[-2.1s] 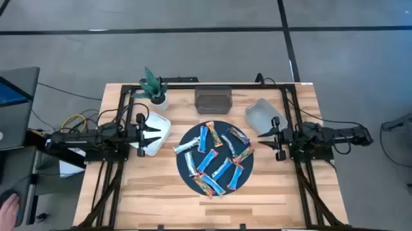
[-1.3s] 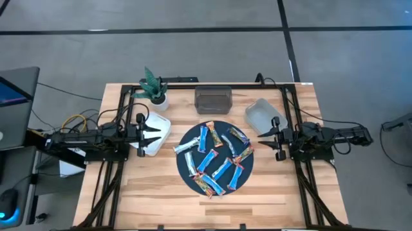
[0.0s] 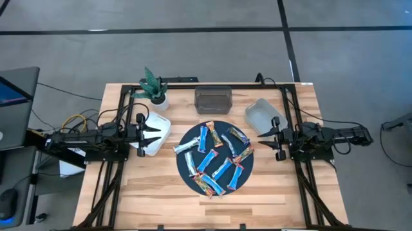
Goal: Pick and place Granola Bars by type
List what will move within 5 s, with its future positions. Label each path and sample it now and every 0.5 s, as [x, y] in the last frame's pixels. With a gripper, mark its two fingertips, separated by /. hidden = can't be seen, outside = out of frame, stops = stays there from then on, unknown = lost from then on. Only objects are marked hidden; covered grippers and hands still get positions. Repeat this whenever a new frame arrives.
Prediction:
robot's left gripper: [161, 131]/[161, 137] [161, 131]/[161, 137] [161, 131]/[161, 137] [156, 128]/[156, 135] [134, 129]/[135, 136] [172, 125]/[172, 132] [189, 141]/[188, 148] [189, 137]/[189, 144] stops
robot's right gripper: [258, 142]/[258, 137] [258, 142]/[258, 137] [260, 140]/[259, 135] [264, 134]/[264, 129] [271, 131]/[271, 125] [236, 124]/[236, 119] [232, 138]/[233, 134] [235, 138]/[238, 133] [236, 137]/[239, 130] [236, 139]/[239, 133] [237, 137]/[238, 135]

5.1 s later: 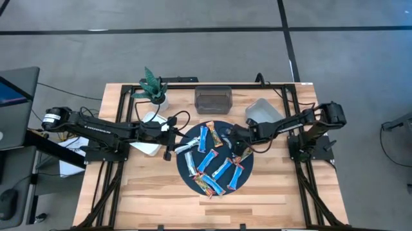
dark blue granola bar: [236, 136] [223, 114] hidden [206, 101] stops
white granola bar: [187, 146] [187, 146] [187, 146] [187, 146] [187, 145] [189, 144] [182, 139] [167, 133] hidden hidden hidden
robot's left gripper: [189, 138]/[188, 144] [189, 138]/[188, 144] [188, 138]/[188, 144] [186, 139]/[186, 145] [185, 143]/[185, 149] [188, 141]/[187, 146] [186, 141]/[186, 142] [151, 129]/[151, 130] [148, 128]/[150, 135] [149, 128]/[152, 138] [149, 128]/[152, 138]
robot's right gripper: [236, 137]/[236, 136] [221, 119]/[222, 118] [217, 98]/[218, 96] [217, 114]/[220, 105] [220, 137]/[223, 128] [221, 146]/[222, 137] [222, 146]/[224, 139] [225, 151]/[226, 144] [239, 163]/[240, 156] [242, 157]/[242, 151] [242, 155]/[242, 154]

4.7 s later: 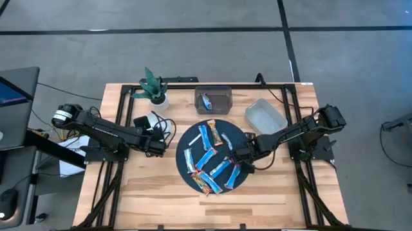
robot's left gripper: [149, 128]/[152, 138] [149, 128]/[152, 138] [153, 125]/[156, 135] [160, 124]/[163, 134] [164, 125]/[167, 135] [178, 132]/[178, 143] [189, 154]/[184, 164] [194, 154]/[188, 163] [194, 156]/[189, 162] [191, 154]/[189, 157] [191, 149]/[190, 152]
robot's right gripper: [242, 156]/[242, 152] [242, 155]/[242, 155] [245, 151]/[245, 151] [264, 127]/[264, 127] [268, 118]/[269, 117] [255, 123]/[261, 116] [238, 146]/[241, 137] [236, 147]/[239, 139] [235, 148]/[238, 141] stops

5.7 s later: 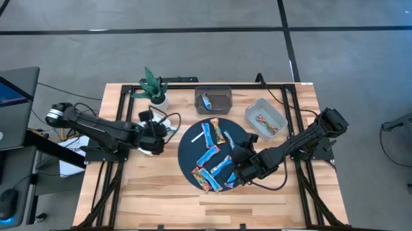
robot's left gripper: [162, 127]/[163, 129] [145, 126]/[146, 129] [143, 123]/[147, 131] [147, 122]/[151, 132] [148, 123]/[152, 132] [148, 123]/[152, 132] [148, 123]/[152, 132] [148, 123]/[152, 132] [153, 124]/[157, 133] [153, 124]/[157, 133] [160, 126]/[163, 135]
robot's right gripper: [235, 149]/[236, 144] [234, 147]/[236, 141] [232, 159]/[233, 153] [232, 177]/[231, 171] [234, 178]/[233, 172] [235, 176]/[235, 171] [235, 172]/[234, 171] [238, 159]/[238, 159] [259, 126]/[259, 126] [271, 114]/[271, 114] [261, 117]/[267, 111]

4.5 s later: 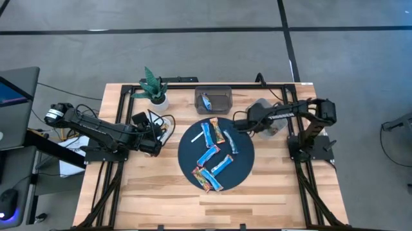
silver and dark blue granola bar: [230, 142] [230, 142] [230, 142] [230, 142] [230, 142] hidden hidden hidden hidden hidden [214, 101]
robot's left gripper: [153, 124]/[157, 133] [160, 126]/[163, 135] [190, 151]/[187, 161] [196, 163]/[191, 172] [191, 155]/[187, 164] [191, 152]/[188, 161] stops
robot's right gripper: [271, 114]/[271, 114] [261, 117]/[267, 111] [240, 135]/[243, 127] [224, 156]/[225, 147] [220, 171]/[218, 161] [224, 158]/[224, 149] [227, 146]/[231, 138] [230, 141]/[235, 134] [230, 140]/[231, 140] [217, 121]/[217, 121] [215, 95]/[215, 95]

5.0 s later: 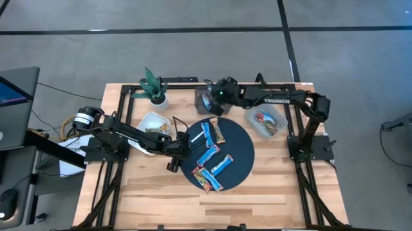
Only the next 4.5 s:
light blue granola bar: [221, 166] [221, 166] [221, 166] [221, 166] [221, 166] [221, 166] [221, 166] [218, 163] [213, 160] [207, 156]
light blue granola bar: [208, 156] [208, 156] [208, 156] [208, 156] [208, 156] [208, 156] [208, 156] [206, 155] [202, 154] [198, 152]
robot's left gripper: [190, 150]/[186, 159] [193, 147]/[190, 156] [200, 152]/[196, 161] [198, 153]/[194, 163] [194, 154]/[190, 163] [191, 154]/[187, 163] [190, 154]/[186, 163] [190, 151]/[186, 161] [188, 145]/[185, 155] [185, 142]/[184, 152]
robot's right gripper: [215, 95]/[215, 95] [215, 102]/[218, 94] [224, 134]/[224, 125] [227, 157]/[227, 149] [223, 166]/[221, 159] [224, 167]/[223, 162] [224, 165]/[224, 161] [222, 163]/[222, 163] [209, 155]/[209, 155] [202, 151]/[201, 144]

